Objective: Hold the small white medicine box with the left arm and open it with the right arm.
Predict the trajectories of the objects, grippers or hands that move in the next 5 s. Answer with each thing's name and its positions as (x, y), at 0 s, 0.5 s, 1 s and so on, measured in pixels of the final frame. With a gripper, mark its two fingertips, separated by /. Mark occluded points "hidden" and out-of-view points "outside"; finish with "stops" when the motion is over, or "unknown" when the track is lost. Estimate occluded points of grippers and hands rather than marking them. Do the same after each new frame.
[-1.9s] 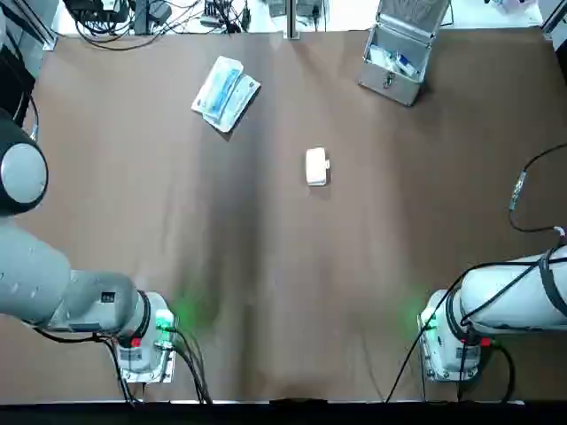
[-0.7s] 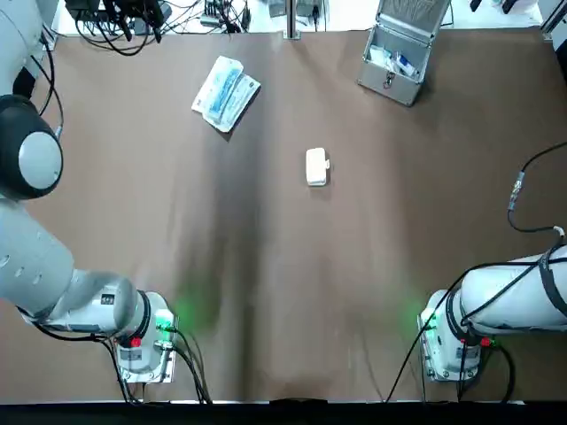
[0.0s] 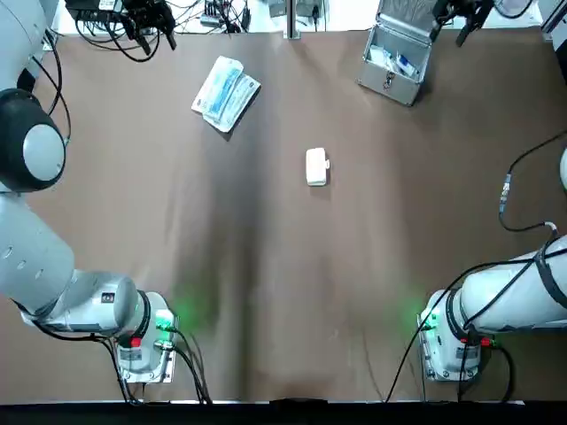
left gripper: (149, 54)/(174, 49) (164, 54)/(178, 47) (189, 64)/(200, 58) (215, 75)/(224, 70) (236, 96)/(245, 86) (252, 126)/(265, 105) (266, 137)/(277, 115) (279, 148)/(289, 124) (291, 158)/(300, 134) (298, 165)/(306, 140) (302, 170)/(310, 145)
right gripper: (432, 38)/(459, 46) (415, 60)/(439, 68) (406, 82)/(422, 89) (397, 104)/(405, 108) (384, 122)/(387, 126) (365, 137)/(368, 141) (358, 146)/(360, 150) (351, 154)/(353, 158) (344, 163)/(346, 166) (342, 165)/(343, 168) (339, 165)/(341, 168)

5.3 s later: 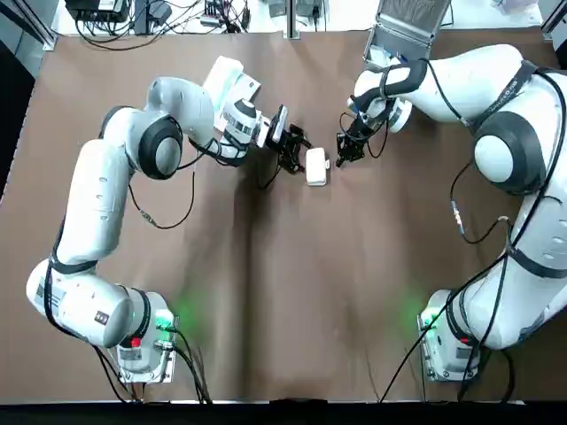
right gripper: (337, 164)/(338, 167) (332, 166)/(335, 169) (330, 168)/(333, 170) (328, 169)/(330, 172) (327, 170)/(329, 172) (326, 167)/(328, 170) (324, 165)/(326, 168) (321, 164)/(323, 166) (318, 162)/(320, 165) (314, 162)/(316, 165) (312, 162)/(314, 165)

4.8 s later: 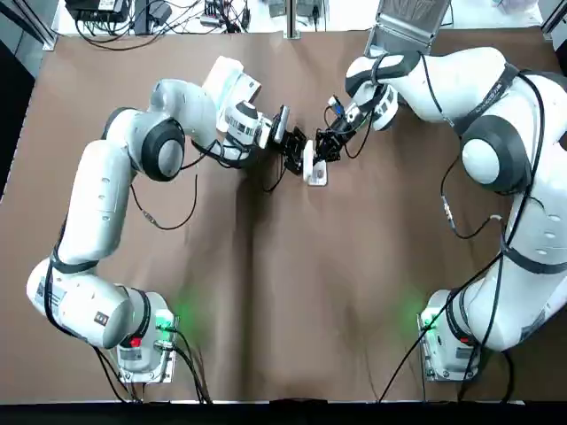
left gripper: (307, 165)/(311, 151) (307, 165)/(311, 151) (305, 168)/(311, 147) (299, 162)/(308, 137) (290, 146)/(299, 122) (277, 135)/(286, 112) (254, 113)/(263, 92) (233, 95)/(242, 75) (204, 80)/(212, 58) (180, 68)/(186, 45) (175, 58)/(174, 38)
right gripper: (313, 162)/(315, 165) (312, 162)/(314, 165) (309, 162)/(311, 165) (304, 162)/(307, 165) (298, 163)/(301, 167) (296, 166)/(299, 169) (292, 170)/(295, 172) stops

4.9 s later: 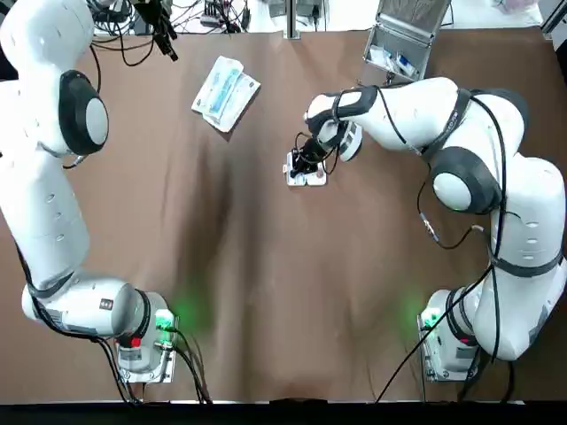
left gripper: (175, 59)/(175, 38) (173, 53)/(166, 36) (172, 45)/(157, 37) (171, 38)/(149, 37) (167, 23)/(140, 28) outside outside outside outside outside outside
right gripper: (291, 174)/(293, 177) (296, 167)/(298, 170) (328, 126)/(333, 129) (363, 83)/(370, 85) (382, 58)/(402, 60) (386, 37)/(413, 34) (402, 21)/(431, 17) outside outside outside (461, 4)/(494, 4)

